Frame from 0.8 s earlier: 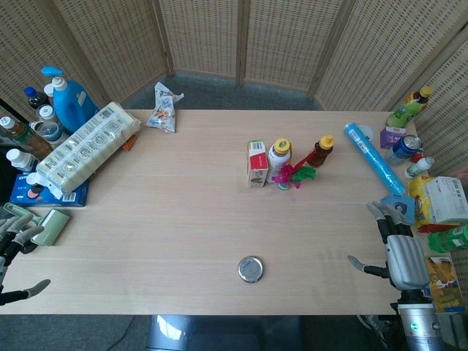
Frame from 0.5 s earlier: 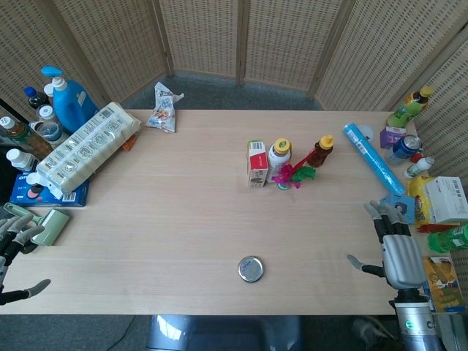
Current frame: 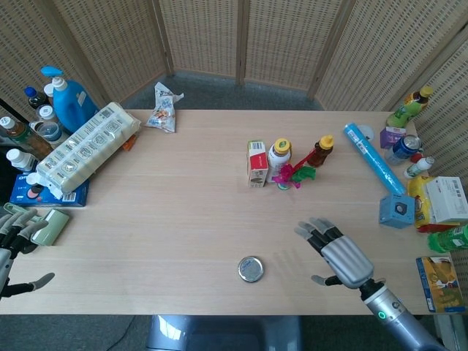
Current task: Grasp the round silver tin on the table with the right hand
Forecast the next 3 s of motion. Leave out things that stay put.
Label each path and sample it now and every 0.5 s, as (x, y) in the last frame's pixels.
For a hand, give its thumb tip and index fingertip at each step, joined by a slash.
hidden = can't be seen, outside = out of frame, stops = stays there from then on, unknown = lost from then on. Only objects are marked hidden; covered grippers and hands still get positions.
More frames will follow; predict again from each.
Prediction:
right hand: (312, 277)/(295, 230) (290, 286)/(262, 249) (274, 289)/(237, 262) (265, 283)/(228, 264) (261, 278)/(228, 263) (263, 279)/(238, 268) (265, 280)/(245, 271)

